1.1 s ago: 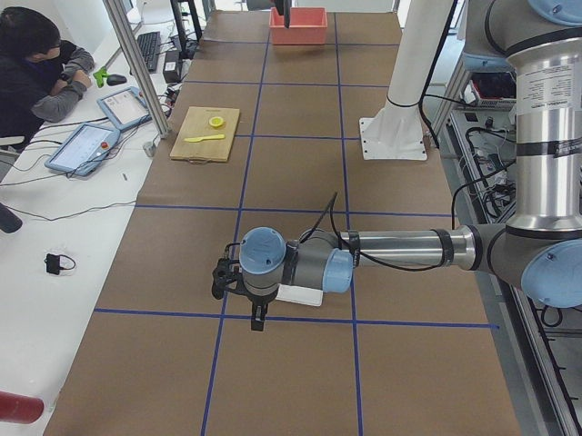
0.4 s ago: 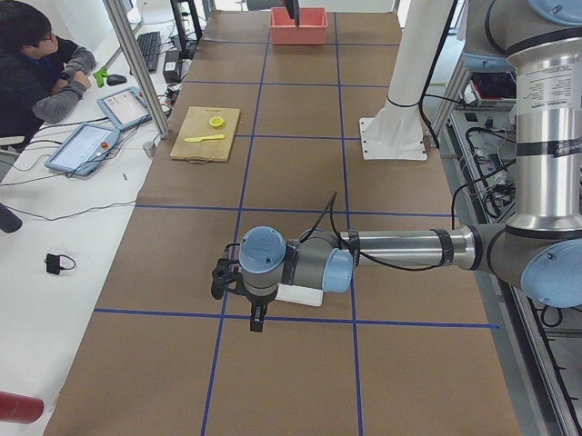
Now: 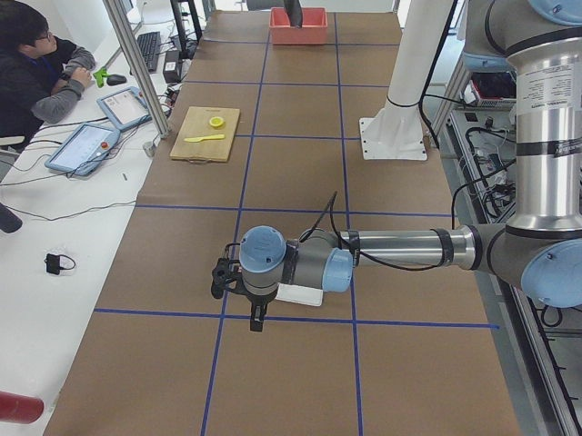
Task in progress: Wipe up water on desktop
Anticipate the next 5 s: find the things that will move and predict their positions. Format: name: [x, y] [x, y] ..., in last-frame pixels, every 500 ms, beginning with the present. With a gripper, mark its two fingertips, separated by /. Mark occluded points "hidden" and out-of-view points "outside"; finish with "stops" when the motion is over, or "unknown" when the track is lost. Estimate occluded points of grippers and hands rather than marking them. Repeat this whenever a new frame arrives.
dark grey cloth: [293, 11] [290, 9] [289, 7] [288, 10] [286, 16] [284, 21] stops
robot's right gripper: outside outside outside outside outside outside [298, 9]/[296, 2] [296, 8]/[295, 0] stops

